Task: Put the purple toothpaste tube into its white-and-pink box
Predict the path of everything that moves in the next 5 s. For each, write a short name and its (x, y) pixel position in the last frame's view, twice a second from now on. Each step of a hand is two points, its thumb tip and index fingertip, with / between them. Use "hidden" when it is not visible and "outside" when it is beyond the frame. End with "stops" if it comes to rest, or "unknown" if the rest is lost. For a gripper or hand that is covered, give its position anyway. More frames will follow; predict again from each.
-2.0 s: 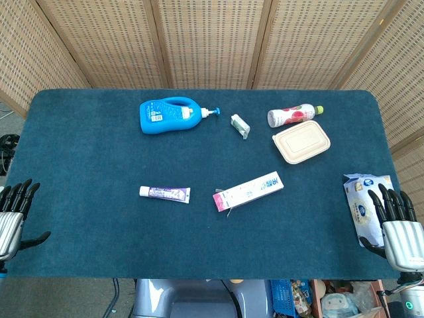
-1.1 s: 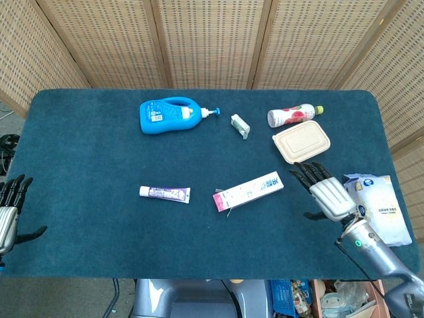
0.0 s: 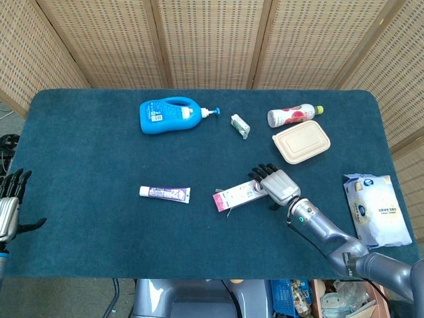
purple toothpaste tube: (165, 194) (165, 194) (165, 194) (165, 194) (165, 194) (164, 193) (160, 184) (151, 170) (166, 170) (168, 164) (176, 158)
white-and-pink toothpaste box: (248, 191) (251, 197) (270, 189) (285, 185) (290, 185) (293, 185) (292, 184) (284, 185) (278, 185) (269, 181) (255, 179)
left robot hand: (46, 219)/(31, 171) (55, 217)/(44, 170) (98, 206)/(107, 166) (136, 205)/(152, 173) (150, 204)/(162, 180) (155, 198)/(163, 182) (151, 190)/(159, 173) (146, 178)/(154, 162) (160, 178)/(166, 164) (164, 172)/(170, 158) (171, 164)/(177, 149)
right robot hand: (270, 207)/(248, 174) (267, 204)/(256, 179) (286, 199)/(280, 169) (299, 197)/(294, 168) (305, 197)/(299, 168) (307, 197)/(303, 169) (305, 197)/(301, 169) (296, 198)/(293, 170) (286, 199)/(286, 173) (276, 196)/(278, 170) (261, 195)/(263, 170)

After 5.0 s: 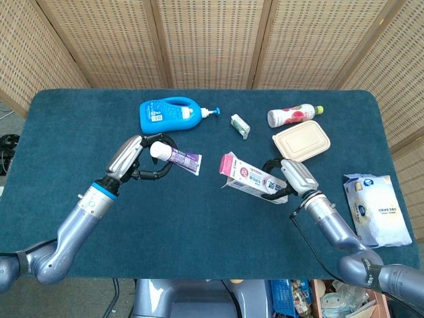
purple toothpaste tube: (176, 158) (187, 160) (185, 160) (197, 162) (203, 162) (202, 157) (201, 157) (206, 159) (212, 164) hidden hidden
white-and-pink toothpaste box: (255, 179) (250, 177) (248, 178) (248, 178) (248, 178) (247, 179) (246, 180) (246, 178) (246, 175) (243, 172) (245, 154)
left robot hand: (171, 164)/(177, 149) (182, 165)/(185, 152) (180, 164)/(185, 151) (193, 165)/(197, 152) (199, 164)/(201, 150) (198, 160)/(201, 146) (198, 160)/(201, 145) (202, 163)/(204, 148) (208, 165)/(207, 142) (200, 157)/(185, 99) (162, 141)/(141, 83)
right robot hand: (261, 195)/(263, 170) (256, 194)/(258, 168) (254, 195)/(257, 170) (253, 195)/(256, 169) (253, 195)/(256, 169) (252, 197)/(254, 170) (252, 197)/(253, 170) (252, 195)/(254, 169) (251, 193)/(255, 167) (252, 186)/(255, 163) (252, 171)/(258, 149)

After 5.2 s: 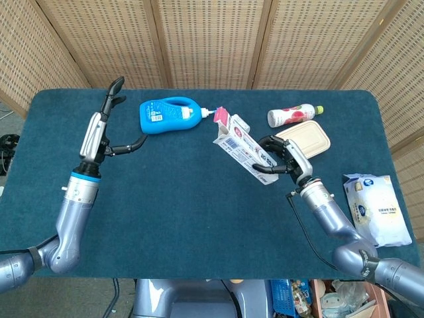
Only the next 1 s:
white-and-pink toothpaste box: (246, 147) (249, 167) (256, 187)
left robot hand: (146, 134)/(123, 77) (121, 142)/(100, 89) (94, 161)/(77, 113)
right robot hand: (252, 166)/(258, 144) (259, 181)/(261, 158) (271, 197)/(267, 160)

